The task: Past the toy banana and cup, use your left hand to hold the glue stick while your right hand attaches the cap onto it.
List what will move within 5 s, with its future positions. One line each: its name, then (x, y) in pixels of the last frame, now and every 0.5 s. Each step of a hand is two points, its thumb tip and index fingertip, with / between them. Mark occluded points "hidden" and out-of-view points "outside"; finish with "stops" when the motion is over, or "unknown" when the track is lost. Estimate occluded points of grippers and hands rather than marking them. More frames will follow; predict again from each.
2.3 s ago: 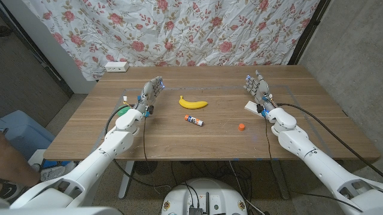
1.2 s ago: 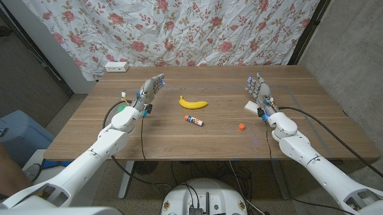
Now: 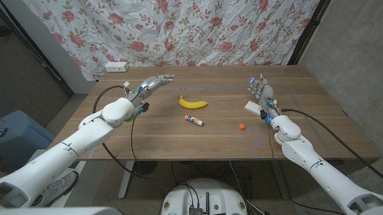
left robot hand: (172, 80)/(174, 76) (177, 87)/(179, 81) (181, 94)/(183, 86) (183, 99)/(187, 90) (184, 104)/(190, 94) (186, 109)/(192, 98) (188, 113)/(195, 101) (189, 116)/(197, 105) (191, 121)/(196, 108) (191, 124)/(197, 111) (192, 125)/(197, 114)
right robot hand: (262, 75)/(253, 79) (264, 76)/(255, 81) (265, 78)/(256, 83) (267, 78)/(258, 83) (268, 79)/(259, 83) (269, 79)/(260, 83) (270, 79)/(262, 84) stops

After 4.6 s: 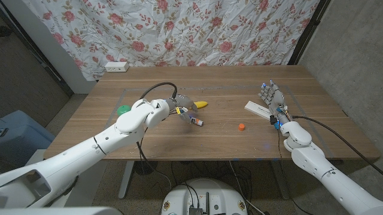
white and orange glue stick: (194, 121) (194, 121) (194, 121) (194, 121) (194, 121) (194, 121) (194, 121) (194, 121) (194, 120) (194, 117) (193, 112)

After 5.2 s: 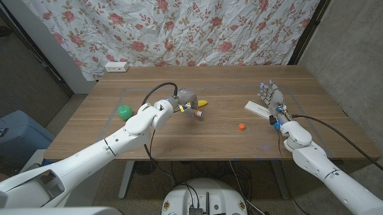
white and orange glue stick: (193, 110) (193, 107) (193, 104) (195, 102) (197, 100) (198, 99) (200, 97) (202, 96) (203, 94) (204, 92) (205, 90)
left robot hand: (193, 116)/(195, 109) (193, 113)/(195, 105) (195, 109)/(196, 102) (196, 106)/(197, 100) (197, 103)/(199, 98) (199, 102)/(200, 96) (202, 100)/(202, 94) (203, 99)/(203, 93) (204, 97)/(203, 91) (205, 95)/(204, 89) (207, 93)/(205, 87)
right robot hand: (271, 81)/(262, 84) (269, 80)/(262, 84) (266, 82)/(261, 84) (261, 85)/(259, 84) (255, 89)/(256, 85) (250, 94)/(254, 86) (247, 100)/(253, 89) (246, 105)/(250, 92) (245, 111)/(247, 96) (245, 117)/(245, 102) (244, 123)/(243, 108)

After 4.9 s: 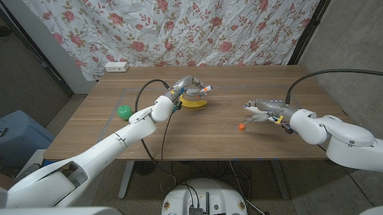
right robot hand: (244, 122)/(244, 107) (243, 127)/(242, 110) (242, 130)/(241, 113) (242, 132)/(240, 117) (242, 134)/(239, 119) (242, 134)/(238, 121) (242, 133)/(238, 121) (242, 133)/(238, 121) stops

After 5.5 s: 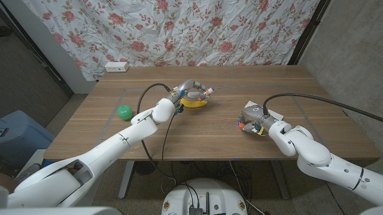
white and orange glue stick: (206, 94) (206, 94) (207, 94) (209, 95) (209, 96) (211, 95) (211, 94) (213, 95) (214, 95) stops
orange cap: (241, 126) (242, 125) (242, 122) (242, 116) (244, 110) (243, 105) (242, 99) (240, 95) (238, 92) (235, 90) (233, 89)
left robot hand: (209, 97)/(207, 90) (209, 97)/(207, 91) (209, 97)/(208, 91) (211, 97)/(209, 91) (212, 98)/(210, 91) (213, 98)/(211, 91) (214, 97)/(212, 91) (215, 98)/(213, 91) (216, 98)/(215, 91) stops
right robot hand: (242, 129)/(239, 123) (243, 128)/(239, 122) (244, 125)/(241, 119) (245, 118)/(241, 113) (245, 112)/(242, 107) (245, 106)/(243, 101) (244, 101)/(242, 95) (243, 98)/(241, 92) (241, 95)/(239, 89) (238, 92)/(237, 87) (236, 91)/(234, 85)

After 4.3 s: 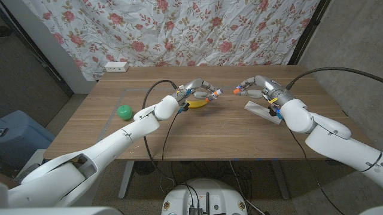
orange cap: (236, 91) (234, 90) (230, 88) (227, 87) (226, 87) stops
right robot hand: (239, 93)/(238, 87) (237, 91)/(235, 86) (233, 90)/(232, 84) (230, 89)/(229, 83) (229, 89)/(228, 84) stops

